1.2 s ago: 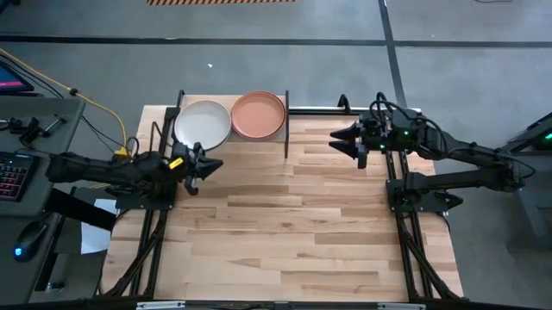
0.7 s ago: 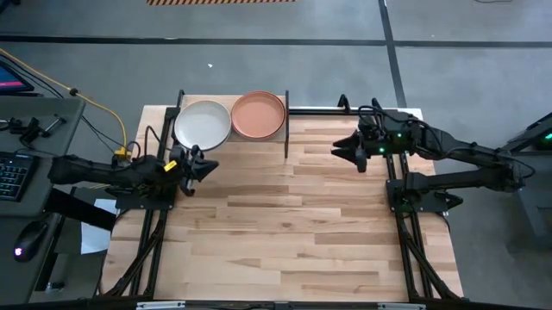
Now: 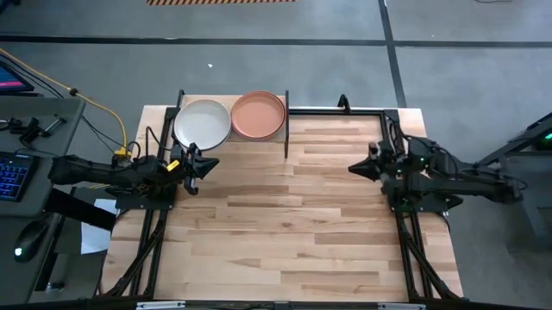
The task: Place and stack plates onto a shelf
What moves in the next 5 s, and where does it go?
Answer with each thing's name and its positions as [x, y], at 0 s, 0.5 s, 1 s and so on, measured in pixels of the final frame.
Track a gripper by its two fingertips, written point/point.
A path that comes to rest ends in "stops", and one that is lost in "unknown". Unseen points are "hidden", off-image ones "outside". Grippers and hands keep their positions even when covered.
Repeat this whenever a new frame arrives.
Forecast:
robot's right gripper: [348, 170]/[348, 170] [346, 193]/[346, 193] [355, 186]/[355, 186] [349, 191]/[349, 191] stops

